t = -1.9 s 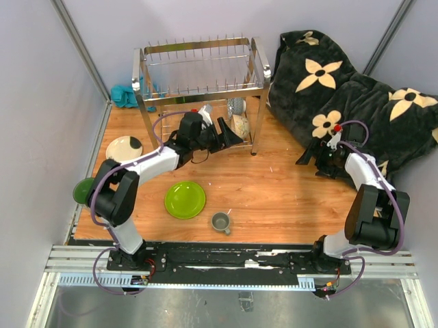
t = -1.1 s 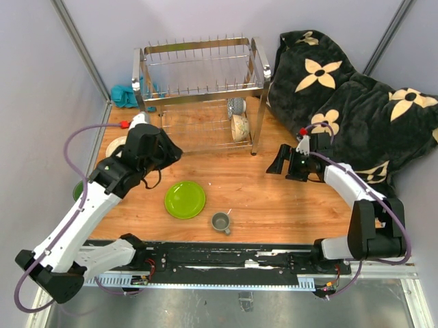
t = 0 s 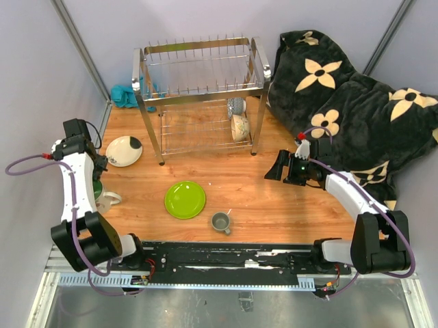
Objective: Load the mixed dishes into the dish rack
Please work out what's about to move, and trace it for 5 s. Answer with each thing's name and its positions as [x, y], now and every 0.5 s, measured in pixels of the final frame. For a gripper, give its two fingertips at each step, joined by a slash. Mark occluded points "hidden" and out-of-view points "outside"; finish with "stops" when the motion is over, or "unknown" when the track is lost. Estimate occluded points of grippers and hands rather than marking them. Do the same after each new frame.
floral mug with green interior: [96, 199] [96, 199] [99, 197] [100, 195] [100, 195] [97, 195] [94, 193] [103, 178] [120, 161] [147, 171] [150, 160]
robot's left gripper: [98, 179]/[101, 170] [89, 188]/[93, 179] [92, 193]/[97, 186] [87, 179]/[94, 168] [89, 183]/[97, 172] [91, 185]/[98, 176] [95, 181]/[96, 181] [107, 166]/[107, 166] [114, 144]/[114, 143] [140, 163]/[140, 162] [145, 159]/[145, 158]
robot's right gripper: [265, 177]/[282, 181] [266, 177]/[283, 182] [265, 178]/[283, 183] [264, 177]/[281, 182] [265, 177]/[282, 182] [266, 178]/[283, 183] [267, 178]/[284, 183] [264, 176]/[281, 179] [250, 179]/[264, 179] [232, 183]/[238, 188] [210, 185]/[214, 193]

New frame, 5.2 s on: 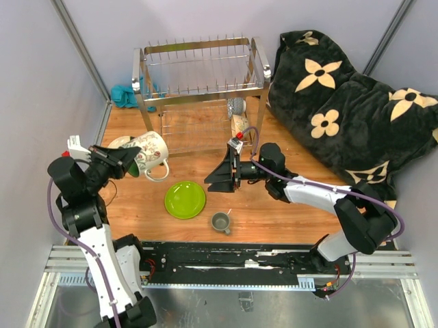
floral mug with green interior: [148, 153] [177, 152] [198, 153] [201, 147] [201, 146] [202, 151] [197, 143] [193, 143] [183, 130] [183, 125] [177, 125]
robot's left gripper: [139, 148]/[139, 147] [170, 144]/[170, 144] [192, 147]/[192, 147] [193, 142]/[193, 142] [193, 143]/[193, 143] [192, 153]/[194, 144] [173, 150]/[183, 138] [146, 149]/[160, 135] [137, 160]/[154, 146] [135, 168]/[154, 155] [135, 173]/[154, 159]
robot's right gripper: [204, 181]/[207, 189] [200, 174]/[203, 182] [198, 170]/[200, 178] [198, 164]/[198, 169] [198, 165]/[198, 167] [199, 170]/[200, 172] [196, 162]/[197, 163] [194, 161]/[195, 162] [185, 146]/[187, 147] [187, 143]/[189, 143] [187, 143]/[189, 141]

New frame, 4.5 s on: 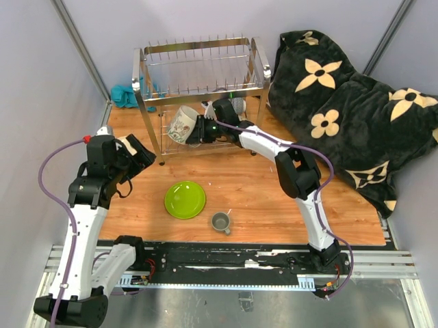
floral mug with green interior: [183, 125] [177, 125] [173, 127] [172, 126] [171, 123] [170, 121] [169, 119] [170, 112] [171, 109] stops
robot's left gripper: [135, 168]/[154, 155] [135, 173]/[154, 159] [134, 174]/[153, 161] [136, 174]/[154, 161] [136, 175]/[155, 162] [137, 174]/[156, 161] [137, 174]/[156, 161] [137, 175]/[156, 162] [139, 176]/[157, 163] stops
robot's right gripper: [187, 142]/[189, 142] [186, 143]/[189, 141] [185, 142]/[187, 140] [185, 141]/[187, 139] [182, 137]/[186, 134] [179, 138]/[187, 131] [175, 129]/[183, 124] [174, 124]/[183, 120] [174, 122]/[186, 116] [180, 120]/[193, 112] [185, 124]/[186, 124]

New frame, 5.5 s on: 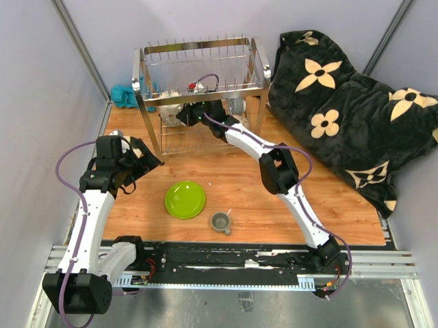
small gray cup: [220, 222] [220, 222] [220, 222] [220, 222] [220, 222] [220, 222] [220, 222] [220, 211] [220, 178] [223, 163] [224, 158]
robot's left gripper: [141, 175]/[159, 162] [141, 174]/[160, 161] [153, 178]/[172, 168] [175, 197]/[192, 191] [203, 214]/[215, 211] [209, 224]/[220, 220] [208, 225]/[217, 222] [213, 223]/[215, 223] [216, 183]/[217, 183] [218, 163]/[219, 163] [219, 156]/[220, 156]
robot's right gripper: [177, 117]/[177, 117] [177, 116]/[178, 116] [190, 126]/[190, 126] [210, 152]/[214, 150] [231, 179]/[238, 175] [244, 188]/[252, 185] [244, 188]/[252, 185] [246, 192]/[254, 189] [251, 187]/[256, 189] [244, 171]/[244, 176] [238, 163]/[236, 170]

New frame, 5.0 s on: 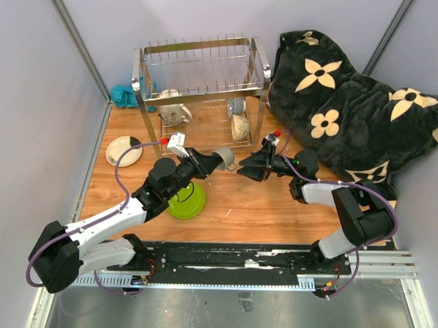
small gray cup: [224, 159] [224, 157] [222, 155] [221, 154] [215, 151] [199, 149] [186, 151] [180, 143] [177, 138] [174, 136] [172, 133]
robot's left gripper: [219, 157]/[220, 157] [221, 156]/[222, 156] [219, 154]/[220, 154] [217, 155]/[220, 155] [199, 162]/[209, 160] [175, 163]/[189, 159] [161, 159]/[177, 153] [153, 159]/[169, 151] [147, 160]/[163, 150] [149, 168]/[164, 158] [152, 176]/[166, 165]
robot's right gripper: [239, 163]/[237, 170] [231, 164]/[229, 169] [226, 162]/[225, 166] [225, 163]/[224, 165] [219, 159]/[219, 161] [202, 160]/[203, 160] [190, 163]/[191, 163] [186, 146]/[188, 146] [182, 146]/[184, 145] [180, 141]/[182, 140] [177, 142]/[179, 141]

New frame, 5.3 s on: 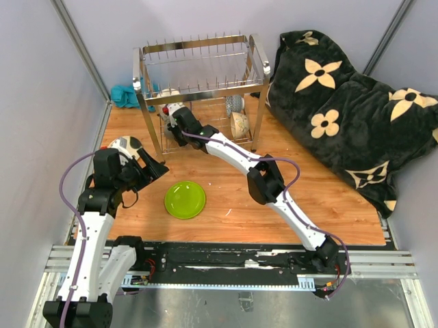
cream plate with dark patch: [124, 151] [124, 151] [124, 151] [124, 151] [124, 151] [124, 151] [124, 151] [124, 149] [126, 145] [128, 140] [128, 135]
robot's left gripper: [152, 178]/[167, 168] [152, 179]/[167, 169] [154, 181]/[169, 171] [154, 181]/[169, 170] [151, 180]/[165, 167] [139, 171]/[146, 154] [127, 174]/[127, 157] [126, 170]/[124, 155] [126, 160]/[125, 156] [129, 157]/[129, 157] [125, 149]/[125, 149]
robot's right gripper: [177, 139]/[179, 138] [173, 138]/[178, 135] [173, 139]/[180, 134] [173, 142]/[183, 135] [188, 147]/[200, 139] [210, 161]/[223, 152] [232, 171]/[246, 163] [243, 167]/[258, 160] [249, 162]/[265, 156] [251, 160]/[267, 154] [252, 165]/[268, 158]

